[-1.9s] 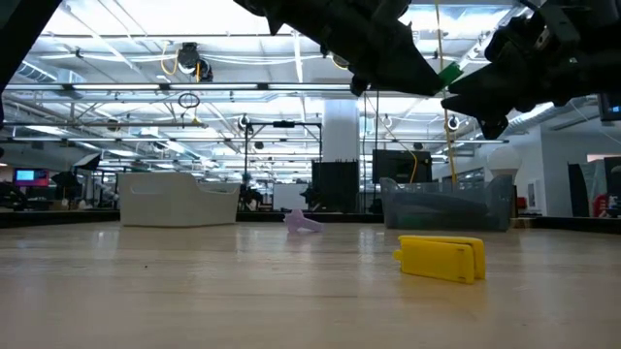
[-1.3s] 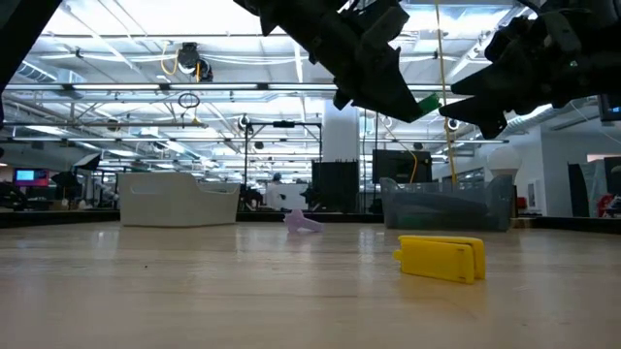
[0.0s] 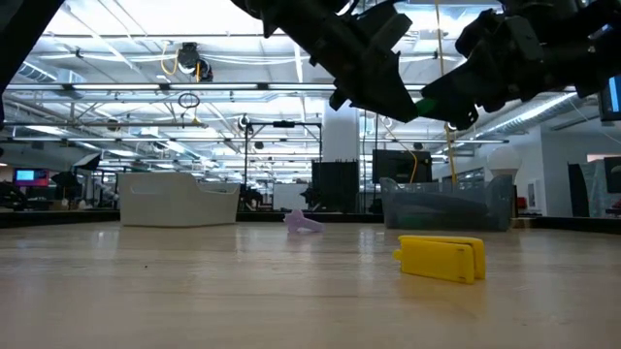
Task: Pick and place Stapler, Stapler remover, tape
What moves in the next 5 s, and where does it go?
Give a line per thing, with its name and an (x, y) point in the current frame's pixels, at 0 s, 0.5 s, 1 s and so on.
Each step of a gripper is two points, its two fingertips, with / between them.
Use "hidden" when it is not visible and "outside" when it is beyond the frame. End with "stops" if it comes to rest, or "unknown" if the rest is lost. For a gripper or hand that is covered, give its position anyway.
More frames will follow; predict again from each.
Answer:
green staple remover: (421, 109) (420, 109) (420, 110) (419, 111) (419, 111) (418, 112) (422, 113) (428, 114) (434, 118) (452, 149) (467, 177)
robot's left gripper: (410, 117)/(415, 114) (410, 117)/(415, 114) (409, 119)/(414, 116) (408, 119)/(414, 116) (410, 119)/(415, 115) (405, 121)/(422, 110) (384, 142)/(403, 131) (368, 154)/(388, 144) (371, 154)/(391, 141) (390, 141)/(407, 121) (382, 119)/(396, 100)
robot's right gripper: (420, 105)/(412, 122) (422, 112)/(416, 123) (421, 112)/(416, 122) (419, 116)/(418, 120) (419, 117)/(417, 122) (419, 117)/(417, 122) (420, 120)/(418, 124) (424, 115)/(423, 119) (434, 124)/(434, 126) (450, 155)/(453, 155) (469, 183)/(473, 183)

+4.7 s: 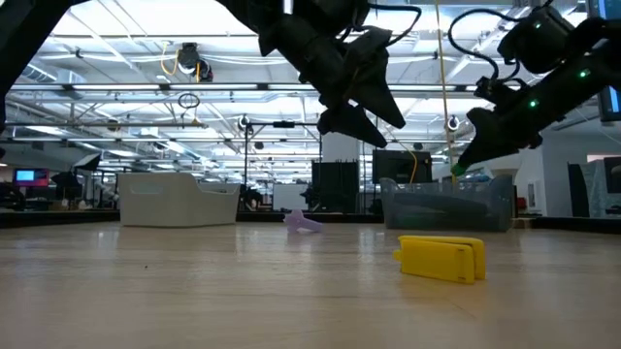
green staple remover: (462, 166) (471, 184) (470, 192) (470, 197) hidden hidden hidden hidden hidden hidden hidden
robot's left gripper: (386, 144)/(402, 125) (370, 103)/(382, 83) (316, 89)/(326, 66) (293, 94)/(301, 68) (292, 97)/(299, 71) (290, 99)/(297, 74) (290, 99)/(297, 74) (298, 82)/(304, 51) (285, 44)/(291, 9) (301, 45)/(311, 6) (328, 69)/(341, 28)
robot's right gripper: (461, 170)/(464, 170) (469, 190)/(473, 189) (469, 196)/(473, 195) (469, 197)/(473, 197) (467, 197)/(476, 196) (443, 155)/(449, 157) (446, 108)/(444, 116) (466, 89)/(462, 100) (481, 95)/(477, 106) (491, 62)/(485, 72) (501, 50)/(496, 59)

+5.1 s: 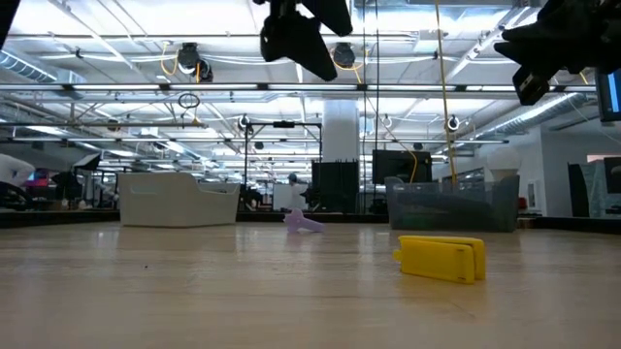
robot's left gripper: (335, 76)/(347, 34) (336, 106)/(351, 61) (340, 103)/(353, 56) (350, 88)/(344, 47) (366, 71)/(345, 41) (410, 112)/(395, 95) (435, 162)/(429, 156) (434, 219)/(430, 232) (451, 259)/(456, 287) (460, 248)/(475, 279) (425, 266)/(430, 300)
robot's right gripper: (502, 50)/(496, 59) (493, 71)/(487, 80) stops

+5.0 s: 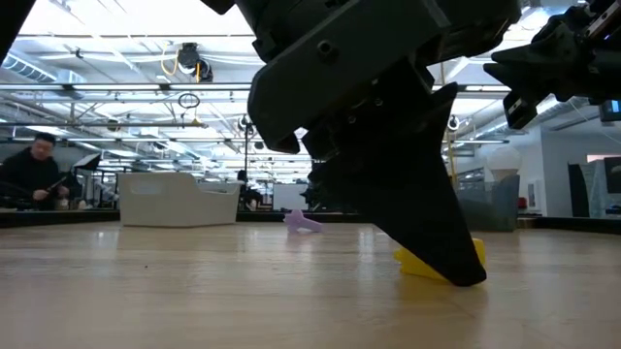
yellow stapler: (441, 258) (441, 258) (441, 258) (446, 262) (422, 204) (417, 135) (419, 102) (410, 100) (423, 83) (430, 74) (435, 68)
robot's left gripper: (425, 266)/(430, 300) (413, 273)/(414, 314) (400, 285)/(393, 320) (410, 293)/(409, 301) (414, 227)/(415, 230) (414, 139)/(418, 138) (426, 97)/(431, 95) (405, 108)/(410, 106) (424, 88)/(429, 84) (430, 80)/(435, 74) (437, 71)/(442, 65)
robot's right gripper: (492, 72)/(486, 80) (492, 72)/(486, 80) (492, 72)/(486, 80) (492, 72)/(486, 80) (492, 71)/(486, 79) (492, 70)/(486, 78) (492, 70)/(486, 78) (491, 63)/(486, 71) (476, 58)/(475, 65) (476, 61)/(475, 68) (463, 83)/(463, 94)

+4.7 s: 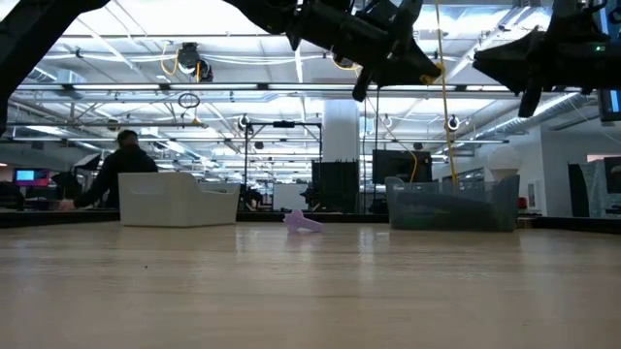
yellow stapler: (431, 73) (437, 66) (439, 66) (439, 66) (439, 66) (440, 65) (441, 66) (440, 67) (438, 68) stops
robot's left gripper: (432, 77)/(437, 71) (440, 70)/(444, 63) (440, 70)/(444, 64) (441, 69)/(446, 62) (440, 70)/(445, 63) (442, 68)/(446, 61) (444, 66)/(448, 59) (439, 70)/(443, 64) (439, 70)/(443, 63) (439, 69)/(443, 63) (434, 76)/(441, 66)
robot's right gripper: (474, 67)/(473, 74) (459, 78)/(459, 94) (454, 68)/(452, 88) (452, 62)/(449, 83) (450, 64)/(447, 86) (438, 64)/(436, 83) (439, 65)/(436, 80) (438, 70)/(436, 81) stops

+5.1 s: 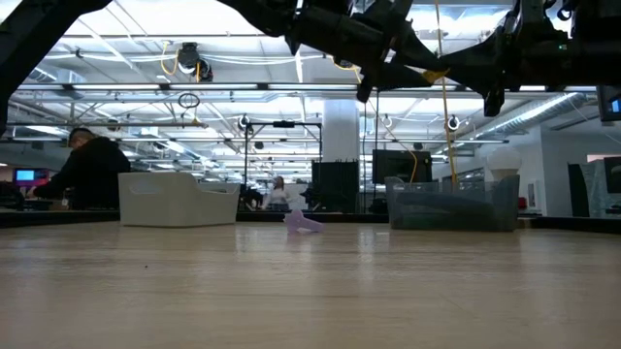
yellow stapler: (436, 72) (436, 77) (436, 84) (436, 92) (449, 128) (463, 165) (471, 174) (478, 182) (487, 202) (490, 208) (490, 208)
robot's left gripper: (432, 79)/(442, 66) (421, 91)/(435, 73) (417, 95)/(432, 76) (410, 88)/(424, 69) (377, 106)/(391, 91) (368, 119)/(381, 106) (367, 119)/(381, 106) (368, 119)/(382, 106) (368, 119)/(382, 106) (368, 120)/(383, 104) (377, 115)/(391, 93)
robot's right gripper: (437, 74)/(437, 79) (437, 77)/(437, 82) (436, 80)/(436, 85) (435, 93)/(435, 97) (441, 130)/(443, 133) (462, 169)/(466, 170) (474, 185)/(478, 185) (473, 185)/(478, 185) (470, 183)/(479, 184) (445, 131)/(447, 139) (465, 93)/(458, 108)

